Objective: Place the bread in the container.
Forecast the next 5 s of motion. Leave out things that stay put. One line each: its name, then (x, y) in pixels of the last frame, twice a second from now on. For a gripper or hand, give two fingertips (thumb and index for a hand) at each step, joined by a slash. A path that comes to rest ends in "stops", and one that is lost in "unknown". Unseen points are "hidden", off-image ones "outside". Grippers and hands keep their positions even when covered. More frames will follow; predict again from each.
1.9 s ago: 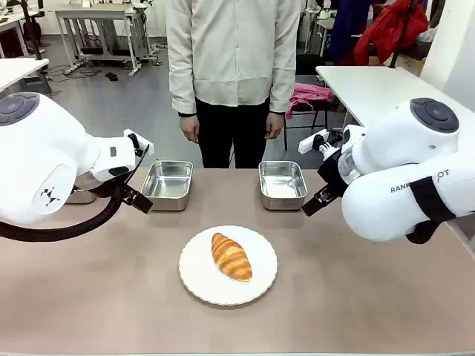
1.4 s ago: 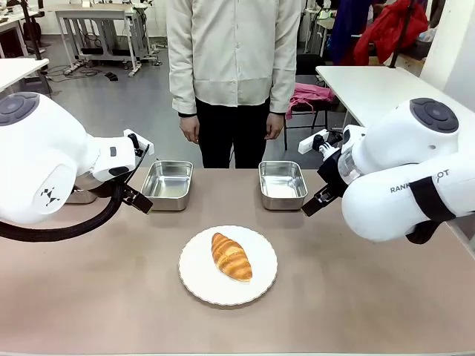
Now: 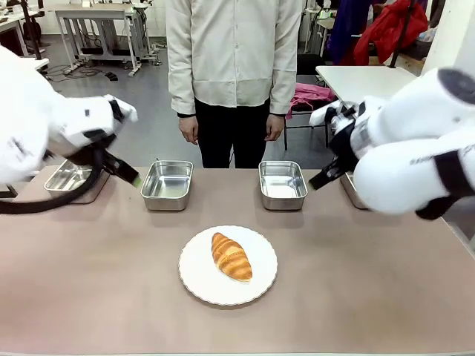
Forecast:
robot's left gripper: (137, 185)/(112, 170) (63, 141)/(51, 129) (17, 132)/(15, 120) (26, 133)/(22, 122) outside outside outside stops
robot's right gripper: (337, 171)/(310, 187) (390, 132)/(371, 144) (422, 129)/(408, 138) (419, 129)/(404, 139) (440, 116)/(428, 126) (444, 116)/(434, 124) stops

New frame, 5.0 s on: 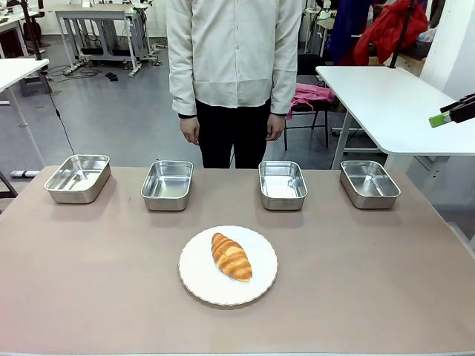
hand on the left: (197, 141)/(197, 145) (195, 143)/(193, 148) (182, 149)/(173, 156) (180, 156)/(173, 162) (180, 156)/(173, 162) (180, 156)/(173, 162) (180, 156)/(173, 162) (180, 154)/(174, 162) (181, 151)/(175, 161) (182, 148)/(176, 160) (182, 147)/(176, 160)
hand on the right: (269, 135)/(266, 140) (270, 135)/(268, 140) (278, 135)/(276, 139) (293, 136)/(291, 141) (304, 138)/(300, 142) (297, 138)/(295, 142) (288, 136)/(285, 141) (275, 132)/(272, 136) (272, 133)/(269, 137) stops
robot's left gripper: outside outside outside outside outside outside outside (73, 89)/(45, 89) (77, 90)/(48, 89) (89, 92)/(58, 93) (116, 95)/(83, 105)

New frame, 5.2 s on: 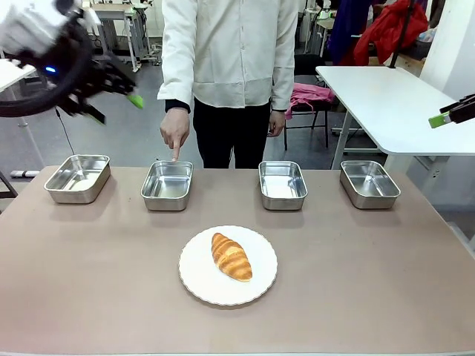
golden croissant: (232, 257) (232, 257) (232, 257) (232, 257) (232, 257) (232, 257) (232, 258) (232, 258) (233, 259) (233, 258) (213, 228)
robot's left gripper: (145, 108)/(110, 122) (223, 172)/(184, 186) (259, 211)/(222, 229) (250, 232)/(213, 251) (254, 235)/(217, 253) (254, 248)/(217, 264) (246, 251)/(211, 266) (244, 255)/(212, 268) (241, 259)/(221, 266) (241, 259)/(224, 265) (229, 236)/(213, 240)

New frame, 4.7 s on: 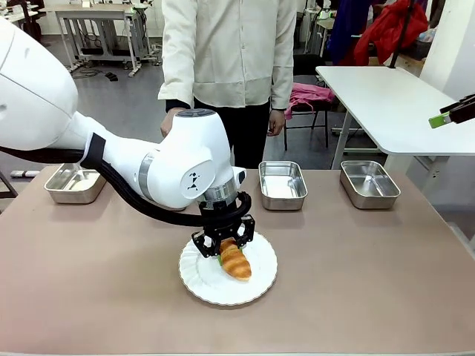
golden croissant: (234, 257) (199, 208) (156, 173) (156, 170) (159, 171) (160, 175) (162, 180) (164, 183) (165, 185) stops
hand on the left: (182, 147)/(176, 160) (182, 147)/(176, 160) (182, 146)/(176, 160) (182, 146)/(176, 160) (182, 146)/(176, 160) (182, 146)/(176, 160) (182, 146)/(176, 160) (183, 146)/(177, 159) (185, 145)/(181, 155) (187, 142)/(184, 148) (190, 131)/(188, 134)
robot's left gripper: (240, 258)/(224, 264) (211, 210)/(195, 212) (160, 168)/(146, 168) (171, 173)/(159, 173) (171, 173)/(159, 173) (179, 173)/(161, 173) (181, 173)/(161, 172) (183, 172)/(157, 171) (183, 172)/(157, 171) (176, 157)/(148, 155) (146, 173)/(116, 169)

